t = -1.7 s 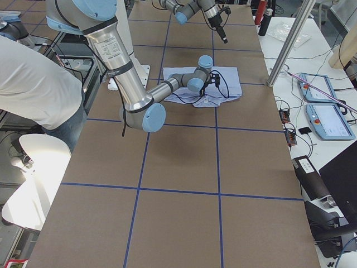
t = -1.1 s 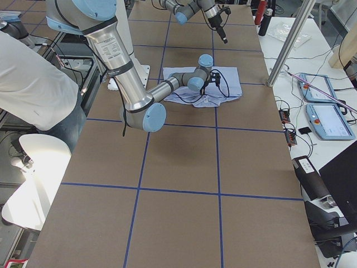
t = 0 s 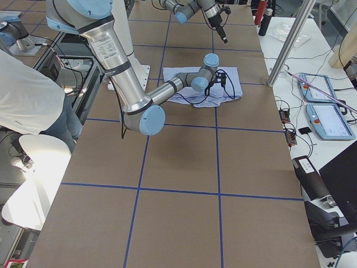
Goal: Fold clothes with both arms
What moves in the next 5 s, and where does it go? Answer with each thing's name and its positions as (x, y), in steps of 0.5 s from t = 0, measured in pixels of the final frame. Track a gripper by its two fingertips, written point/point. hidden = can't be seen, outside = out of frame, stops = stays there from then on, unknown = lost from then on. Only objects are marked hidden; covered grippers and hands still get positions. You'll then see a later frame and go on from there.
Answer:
robot's left gripper: (224, 40)/(226, 43) (224, 40)/(226, 43) (224, 40)/(226, 43) (223, 40)/(226, 43) (210, 38)/(212, 40) (183, 50)/(187, 51) (170, 61)/(175, 63) (165, 65)/(169, 69) (161, 67)/(165, 71) stops
robot's right gripper: (206, 95)/(206, 95) (206, 97)/(206, 97) (205, 97)/(205, 98) (205, 95)/(204, 101) (206, 87)/(206, 99) (207, 84)/(206, 96) (206, 80)/(205, 93) stops

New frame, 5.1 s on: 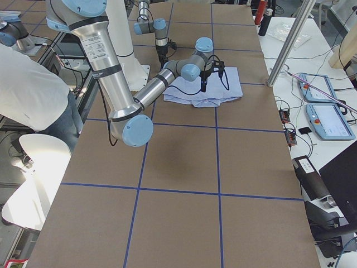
robot's right gripper: (205, 79)/(204, 91) (205, 79)/(204, 91) (205, 78)/(204, 91) (199, 80)/(197, 93) (183, 83)/(178, 94) (173, 79)/(166, 88) (166, 81)/(159, 89) (171, 83)/(164, 91) (173, 87)/(166, 95) stops

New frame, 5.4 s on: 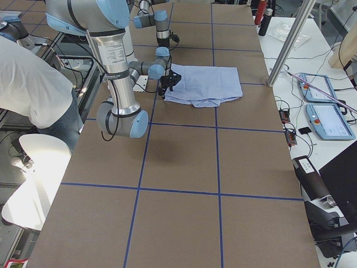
light blue shirt: (202, 85) (202, 86) (202, 86) (202, 87) (201, 85) (197, 84) (195, 83) (196, 83) (198, 83) (200, 83) (203, 84)
robot's left gripper: (167, 65)/(167, 65) (167, 65)/(167, 65) (167, 65)/(167, 65) (167, 65)/(167, 65) (166, 63)/(166, 63) (161, 56)/(161, 56) (158, 53)/(158, 53) (161, 49)/(162, 49) (175, 45)/(175, 46) (190, 48)/(190, 48) (203, 53)/(203, 53)
robot's right gripper: (171, 91)/(164, 98) (170, 92)/(164, 99) (169, 94)/(165, 97) (167, 95)/(166, 96) (167, 88)/(167, 88) (163, 80)/(162, 80) (158, 77)/(158, 77) (166, 73)/(166, 74) (181, 69)/(181, 69) (195, 72)/(195, 72) (200, 76)/(200, 76)

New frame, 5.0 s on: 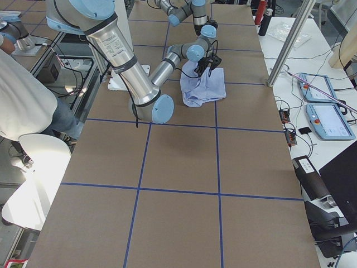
robot's left gripper: (203, 53)/(203, 53) (208, 54)/(208, 54) (211, 56)/(211, 56) (212, 58)/(212, 58) (213, 54)/(216, 57) (214, 45)/(218, 49) (213, 32)/(215, 37) (214, 10)/(213, 15) outside outside outside
robot's right gripper: (200, 76)/(200, 76) (203, 78)/(202, 78) (208, 80)/(208, 80) (210, 81)/(210, 81) (218, 75)/(212, 83) (218, 68)/(212, 78) (221, 77)/(219, 87) (228, 104)/(231, 116) (219, 142)/(225, 158) (206, 162)/(211, 181) (203, 168)/(207, 187)

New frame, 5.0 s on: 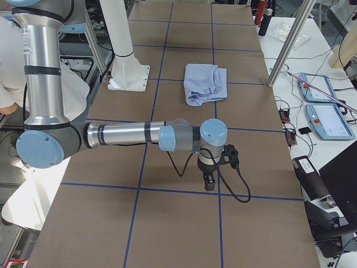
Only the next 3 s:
robot's right gripper: (203, 168)/(207, 187) (199, 168)/(202, 188) (197, 163)/(197, 183) stops

